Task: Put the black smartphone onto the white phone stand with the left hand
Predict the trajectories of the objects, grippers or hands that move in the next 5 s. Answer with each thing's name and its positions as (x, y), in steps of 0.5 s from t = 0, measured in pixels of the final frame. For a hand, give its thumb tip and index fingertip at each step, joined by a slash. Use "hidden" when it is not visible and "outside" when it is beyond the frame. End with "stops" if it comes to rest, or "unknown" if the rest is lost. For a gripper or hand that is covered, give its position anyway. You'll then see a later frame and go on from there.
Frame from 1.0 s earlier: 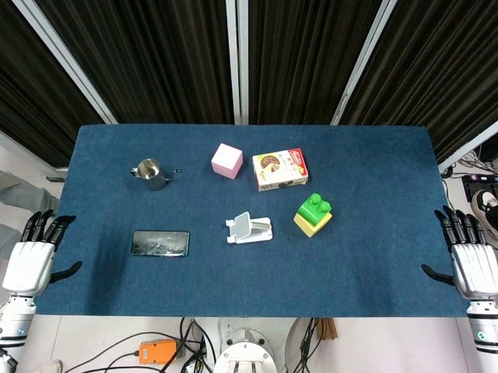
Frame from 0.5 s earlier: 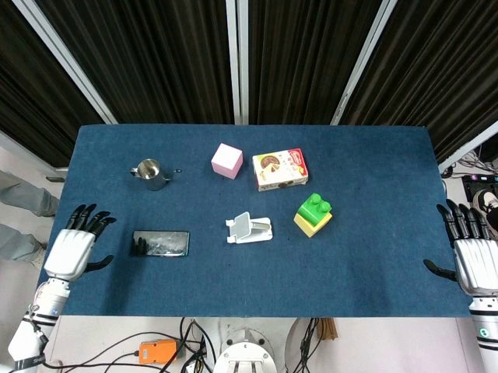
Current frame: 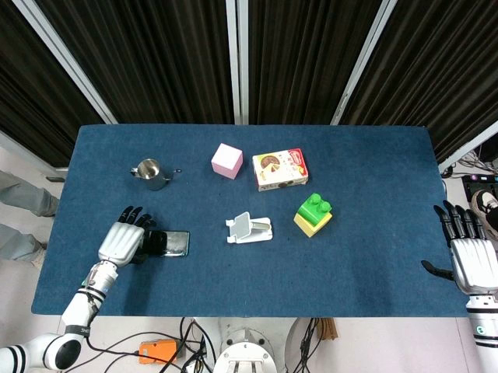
black smartphone: (160, 243) (160, 243) (160, 242) (161, 239) (167, 235) (189, 224) (227, 219) (243, 218) (242, 221) (244, 221) (246, 222)
left robot hand: (146, 256)/(155, 223) (156, 260)/(163, 221) (157, 259)/(163, 221) (164, 255)/(166, 222) (171, 251)/(172, 219) (192, 241)/(192, 208) (231, 235)/(231, 203) (248, 234)/(245, 203) (248, 236)/(245, 204) (250, 236)/(247, 205) (251, 239)/(248, 200)
right robot hand: (422, 261)/(434, 206) (422, 261)/(435, 207) (423, 262)/(436, 207) (423, 263)/(436, 208) (426, 262)/(440, 207) (433, 261)/(450, 206) (437, 265)/(456, 209) stops

